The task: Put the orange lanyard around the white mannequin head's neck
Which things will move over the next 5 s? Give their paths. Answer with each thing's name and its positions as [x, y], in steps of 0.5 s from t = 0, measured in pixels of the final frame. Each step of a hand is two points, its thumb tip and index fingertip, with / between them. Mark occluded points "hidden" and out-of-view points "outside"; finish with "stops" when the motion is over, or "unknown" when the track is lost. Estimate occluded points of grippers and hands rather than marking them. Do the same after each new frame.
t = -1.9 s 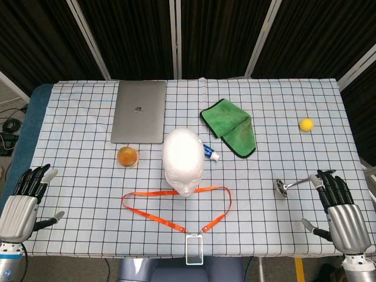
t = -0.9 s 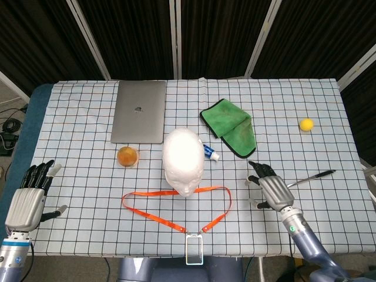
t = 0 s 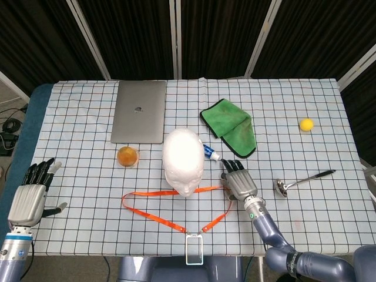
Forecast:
orange lanyard with clear badge holder: [179, 219] [180, 219] [180, 219] [180, 219] [181, 220] [181, 220] [184, 223] [186, 226] [184, 211] [180, 176] [181, 162]
left robot hand: [66, 203]/[60, 163] [70, 204]/[66, 163] [112, 193]/[115, 182] [131, 193]/[133, 187] [140, 193]/[142, 191] [141, 194]/[143, 192] [145, 198]/[147, 196] [146, 202]/[147, 202] [135, 182]/[137, 182] [124, 167]/[126, 166] [130, 148]/[132, 146]
right robot hand: [226, 191]/[223, 186] [225, 192]/[223, 188] [227, 192]/[226, 188] [227, 192]/[226, 189] [227, 192]/[226, 190] [226, 193]/[225, 190] [225, 200]/[224, 198] [227, 204]/[225, 202] [224, 192]/[223, 189] [229, 167]/[228, 164] [226, 144]/[226, 141]

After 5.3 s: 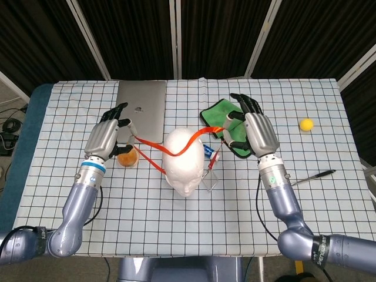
orange lanyard with clear badge holder: [181, 154] [181, 147] [187, 163] [187, 163] [187, 163] [187, 163] [187, 163] [187, 163] [187, 164] [186, 172] [186, 183]
left robot hand: [133, 137]/[135, 135] [133, 139]/[134, 118] [132, 143]/[121, 101] [109, 152]/[99, 107] [76, 180]/[66, 136] [62, 196]/[51, 153] [62, 196]/[51, 153] [64, 196]/[53, 154] [65, 197]/[55, 154] stops
right robot hand: [224, 130]/[224, 127] [225, 120]/[224, 113] [237, 126]/[245, 84] [271, 136]/[269, 103] [288, 173]/[274, 149] [260, 198]/[242, 180] [231, 199]/[215, 184] [224, 196]/[211, 185] [222, 199]/[213, 192] [226, 215]/[216, 210] [231, 233]/[220, 228]

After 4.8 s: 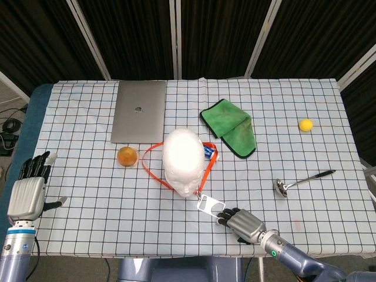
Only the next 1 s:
orange lanyard with clear badge holder: [186, 177] [187, 190] [187, 190]
right robot hand: [229, 227]/[219, 221] [234, 241]/[222, 237] [236, 235]/[217, 226]

